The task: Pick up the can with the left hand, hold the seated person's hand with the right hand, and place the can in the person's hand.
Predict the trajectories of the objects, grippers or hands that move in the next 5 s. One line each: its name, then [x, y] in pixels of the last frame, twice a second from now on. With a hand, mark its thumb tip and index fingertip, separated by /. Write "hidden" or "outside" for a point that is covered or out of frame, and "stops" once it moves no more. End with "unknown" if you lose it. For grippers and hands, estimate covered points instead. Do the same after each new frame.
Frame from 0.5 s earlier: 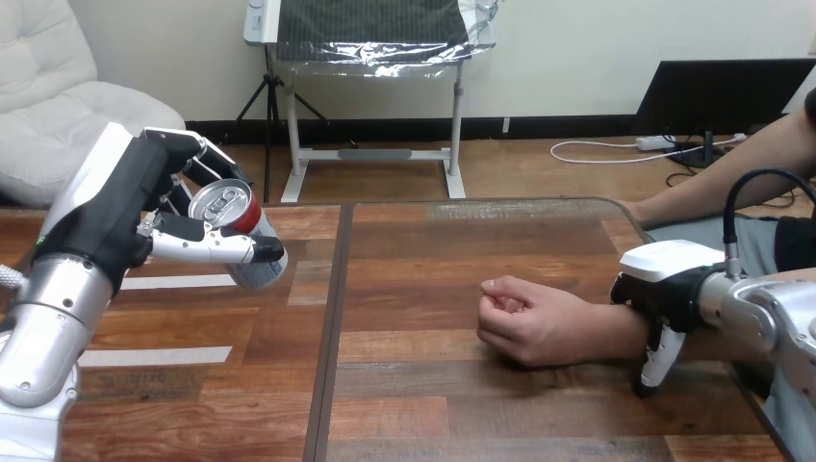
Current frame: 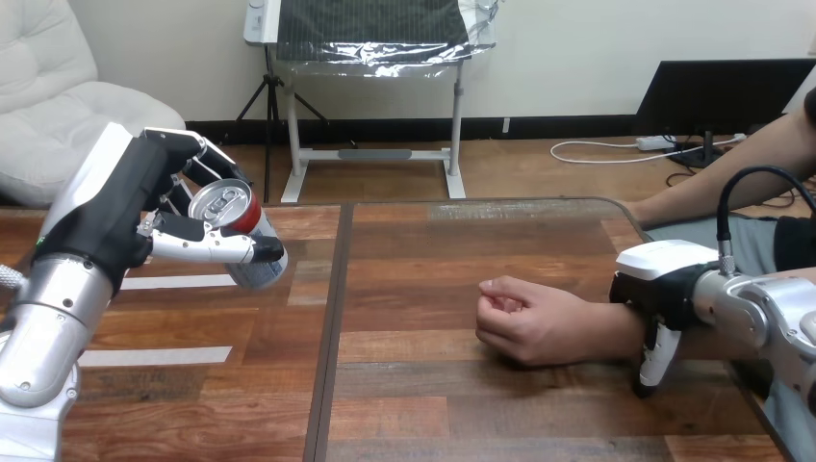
red and silver can: [240, 234] [246, 233] [252, 232] [265, 232] [293, 233] [323, 230] [348, 231] [376, 235] [400, 239] [404, 230] [413, 221]
left robot hand: [282, 250]/[250, 184] [288, 249]/[255, 183] [294, 247]/[261, 182] [305, 248]/[274, 182] [330, 246]/[300, 182] [358, 243]/[330, 180] [382, 243]/[357, 182] [408, 248]/[384, 187] [433, 254]/[411, 193] [440, 245]/[414, 184] [450, 234]/[423, 175]
right robot hand: [640, 394]/[613, 299] [636, 393]/[612, 298] [632, 392]/[611, 298] [624, 388]/[606, 293] [607, 366]/[593, 274] [589, 348]/[577, 257] [575, 339]/[563, 247] [558, 335]/[546, 244] [543, 336]/[532, 246] [534, 337]/[524, 250] [535, 337]/[525, 250]
human hand: [479, 285]/[485, 301] [482, 280]/[475, 301] [484, 276]/[465, 301] [486, 266]/[444, 308] [481, 243]/[413, 313] [472, 217]/[390, 306] [457, 201]/[374, 301] [441, 192]/[359, 289] [422, 197]/[367, 259] [426, 189]/[372, 251] [435, 180]/[379, 241]

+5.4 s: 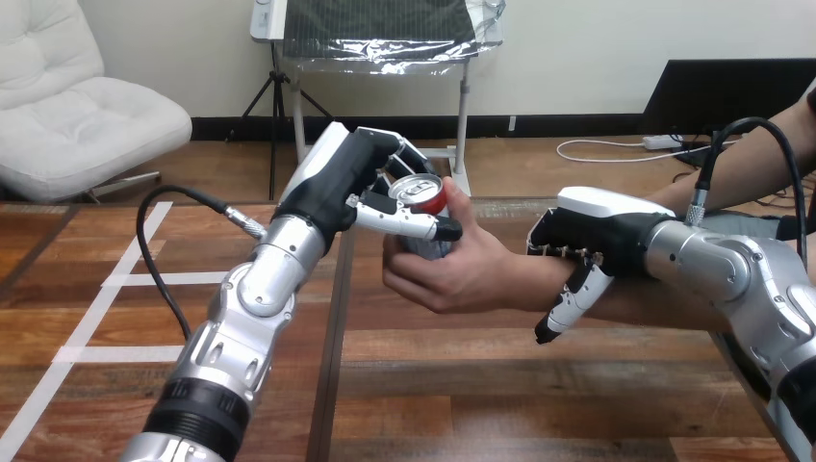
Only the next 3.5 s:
red and silver can: [423, 218] [432, 221] [441, 228] [446, 237] [446, 247] [448, 251] stops
left robot hand: [462, 230]/[435, 172] [469, 232]/[441, 175] [478, 214]/[448, 157] [473, 208]/[448, 158] [447, 220]/[437, 189] [413, 228]/[418, 204] [375, 234]/[393, 208] [344, 239]/[374, 212]
right robot hand: [539, 339]/[529, 251] [544, 346]/[534, 258] [524, 339]/[523, 259] [513, 332]/[514, 257] [513, 326]/[509, 252] [513, 317]/[513, 240] [514, 306]/[523, 223] [515, 297]/[530, 209]
human hand: [446, 179]/[386, 239] [456, 184]/[396, 240] [475, 202]/[405, 246] [483, 214]/[410, 253] [478, 216]/[408, 265] [478, 216]/[410, 266] [482, 214]/[414, 261] [485, 213]/[418, 257]

